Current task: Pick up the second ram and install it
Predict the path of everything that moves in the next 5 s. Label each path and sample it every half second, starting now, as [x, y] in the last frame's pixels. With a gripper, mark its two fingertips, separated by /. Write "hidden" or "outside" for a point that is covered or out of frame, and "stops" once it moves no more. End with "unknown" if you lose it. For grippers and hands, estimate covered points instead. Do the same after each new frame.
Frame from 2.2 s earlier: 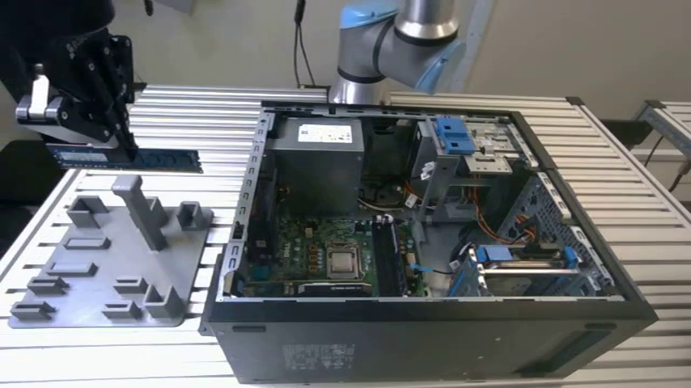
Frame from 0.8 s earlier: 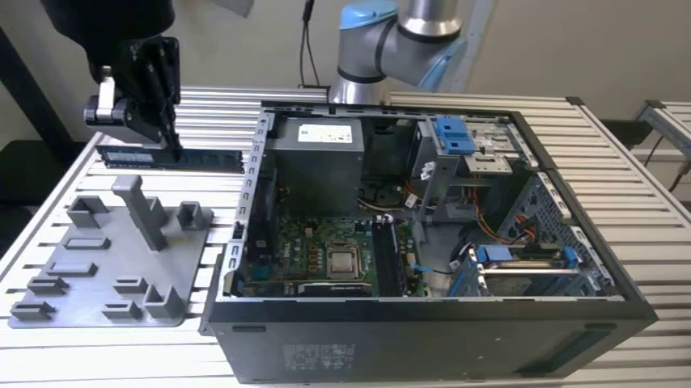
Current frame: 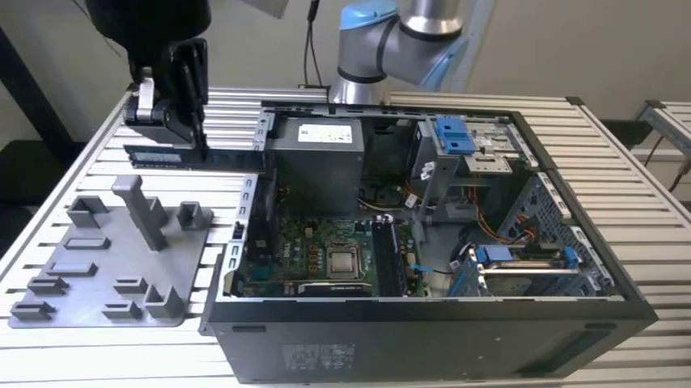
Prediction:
RAM stick: [195, 158] [213, 158] [231, 158] [248, 158] [260, 158] [272, 158] [285, 158] [297, 158] [308, 158] [320, 158] [341, 158]
gripper: [195, 160]/[194, 163] [212, 160]/[211, 163] [230, 160]/[229, 163] [246, 160]/[246, 163] [260, 160]/[260, 162] [270, 160]/[270, 162] [288, 159]/[288, 162] [299, 159]/[299, 162] [304, 159]/[304, 161] [318, 159]/[318, 161] [340, 158]/[340, 161]

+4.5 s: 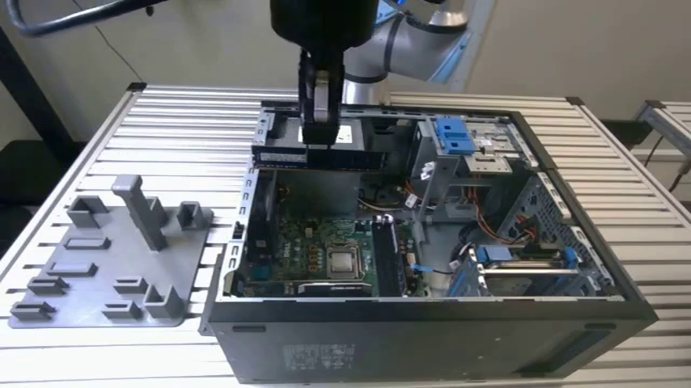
RAM stick: [320, 158] [341, 158] [363, 159] [385, 160] [396, 158] [406, 156] [416, 154] [427, 152] [425, 143] [421, 130] [418, 123]
gripper: [318, 159]/[318, 161] [340, 158]/[340, 161] [362, 158]/[363, 161] [384, 158]/[385, 160] [406, 158]/[407, 160] [426, 157]/[427, 160] [429, 157]/[430, 160] [426, 150]/[427, 153] [422, 139]/[423, 141] [418, 128]/[419, 130] [415, 119]/[415, 121]

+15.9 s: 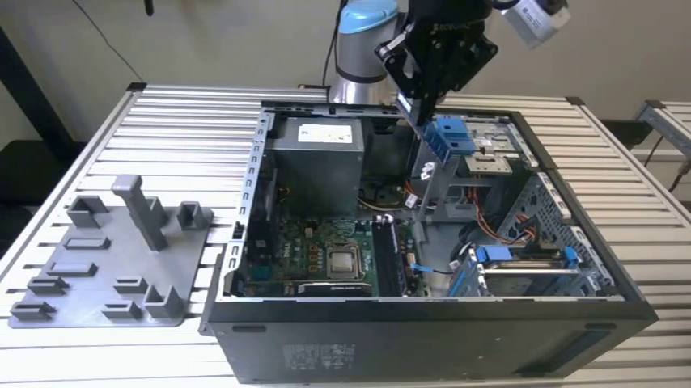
RAM stick: [422, 126] [423, 130] [424, 133] [425, 137] [427, 141] [428, 144] [428, 146] [427, 147] stops
gripper: [420, 120]/[417, 120] [421, 121]/[418, 122] [422, 124]/[419, 124] [424, 129]/[421, 130] [426, 135]/[423, 136] [427, 138]/[423, 138] [427, 139]/[424, 139] [427, 140]/[424, 140] stops

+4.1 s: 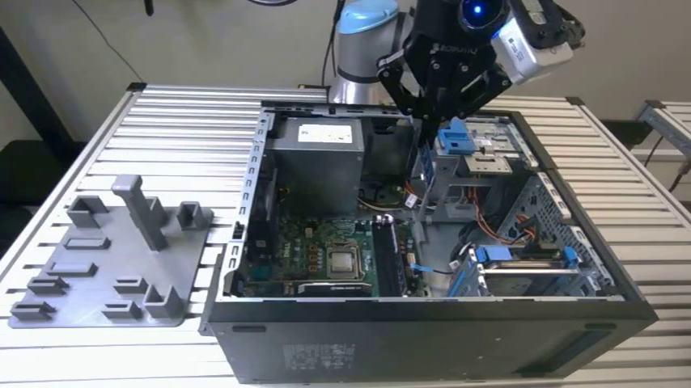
RAM stick: [426, 150] [426, 151] [425, 152] [425, 152] [425, 154] [424, 157] [424, 160] [423, 164] [422, 167] stops
gripper: [424, 142]/[421, 142] [423, 142]/[420, 142] [423, 143]/[420, 143] [423, 143]/[420, 143] [423, 145]/[419, 145] [422, 148]/[419, 148] [421, 151]/[418, 151] [420, 155]/[417, 154] [420, 158]/[416, 158] [419, 161]/[416, 161] [418, 164]/[415, 164]

